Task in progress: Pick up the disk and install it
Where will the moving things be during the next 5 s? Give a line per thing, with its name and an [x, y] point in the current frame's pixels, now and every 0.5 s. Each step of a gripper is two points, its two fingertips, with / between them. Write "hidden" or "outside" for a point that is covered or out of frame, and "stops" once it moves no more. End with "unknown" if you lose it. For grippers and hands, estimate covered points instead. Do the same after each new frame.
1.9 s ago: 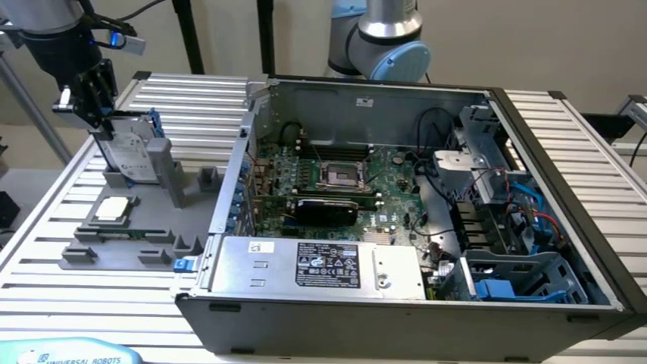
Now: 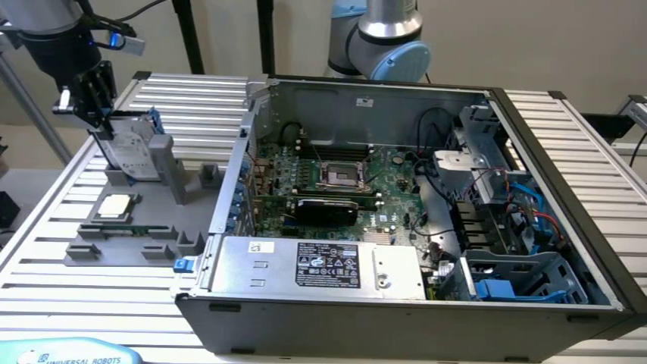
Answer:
hard disk in blue caddy: [135, 148] [135, 148] [135, 148] [135, 149] [135, 149] [135, 149] [135, 149] [133, 144] [130, 139] [126, 134] [123, 128]
gripper: [114, 130]/[109, 139] [114, 131]/[109, 140] [113, 131]/[108, 141] [113, 132]/[108, 141] [113, 132]/[108, 141] [113, 132]/[108, 141] [113, 132]/[108, 141] [113, 132]/[108, 141] [111, 129]/[106, 138] [108, 122]/[103, 131] [103, 110]/[97, 120]

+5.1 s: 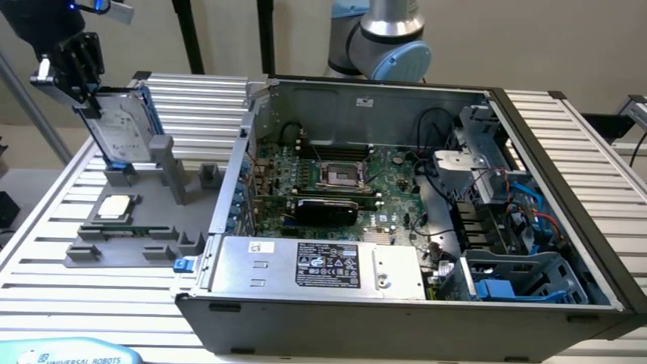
hard disk in blue caddy: [122, 127] [118, 115] [116, 103] [116, 90] [119, 76] [129, 61] [140, 47] [153, 35] [169, 31] [185, 28] [200, 25]
gripper: [102, 108]/[96, 117] [96, 96]/[90, 105] [92, 82]/[85, 91] [88, 68]/[81, 77] [93, 53]/[86, 62] [102, 37]/[95, 45] [113, 20]/[106, 28] [123, 3]/[116, 11] outside outside outside

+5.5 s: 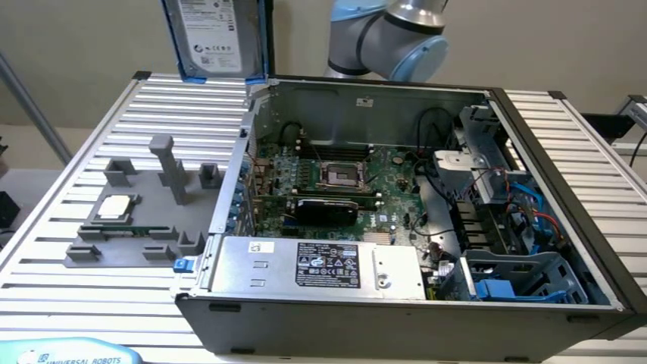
hard disk in blue caddy: [216, 21] [237, 25] [257, 28] [277, 31] [295, 35] [313, 39] [334, 44] [354, 49] [372, 56] [388, 63] [405, 70]
gripper: outside outside outside outside/[243, 4] outside/[264, 8] [287, 3]/[286, 12] [308, 8]/[308, 17] [326, 13]/[327, 23] [343, 19]/[345, 30] [359, 26]/[362, 37] [374, 34]/[378, 46]

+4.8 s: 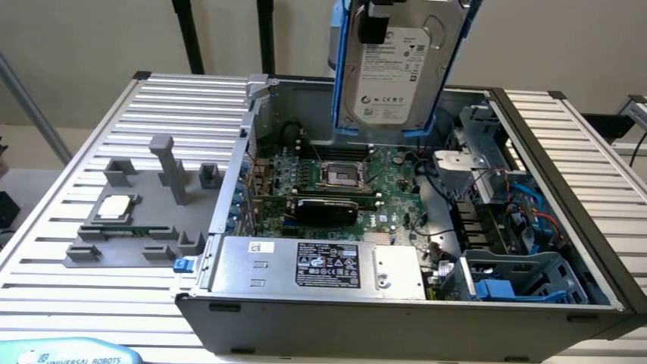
hard disk in blue caddy: [398, 67] [415, 75] [432, 86] [447, 104] [461, 122] [476, 140] [491, 158] [519, 172] [544, 184] [566, 194] [584, 203]
gripper: [368, 30]/[372, 42] [383, 39]/[388, 52] [397, 50]/[403, 64] [404, 65]/[410, 81] [413, 84]/[420, 101] [427, 104]/[435, 122] [452, 124]/[463, 145] [481, 137]/[493, 159] [513, 149]/[527, 172] [541, 160]/[557, 183] [565, 170]/[582, 194]

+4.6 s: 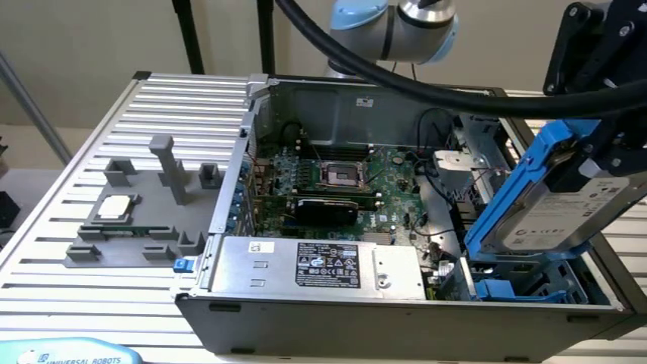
hard disk in blue caddy: [570, 196] [587, 204] [591, 211] [584, 216] [578, 218] [572, 220] [569, 220] [565, 220] [563, 221] [560, 222] [558, 223]
gripper: [545, 162]/[562, 185] [569, 172]/[587, 195] [578, 181]/[595, 204] [572, 186]/[589, 209] [565, 188]/[582, 212] [558, 192]/[574, 215] [554, 192]/[569, 215] [552, 191]/[566, 214] [550, 193]/[563, 215] [547, 193]/[560, 215] [544, 194]/[557, 216]

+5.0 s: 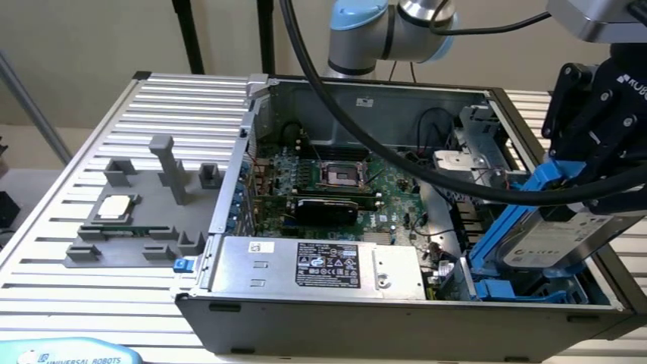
hard disk in blue caddy: [558, 223] [556, 225] [553, 227] [551, 230] [547, 235] [543, 239] [539, 243] [536, 248] [533, 252] [531, 256] [529, 260]
gripper: [544, 194]/[557, 216] [542, 196]/[554, 218] [539, 198]/[551, 220] [536, 202]/[547, 223] [532, 206]/[543, 227] [528, 210]/[539, 232] [524, 215]/[534, 236] [520, 220]/[530, 241] [516, 225]/[525, 245] [512, 229]/[521, 250] [508, 233]/[517, 253]

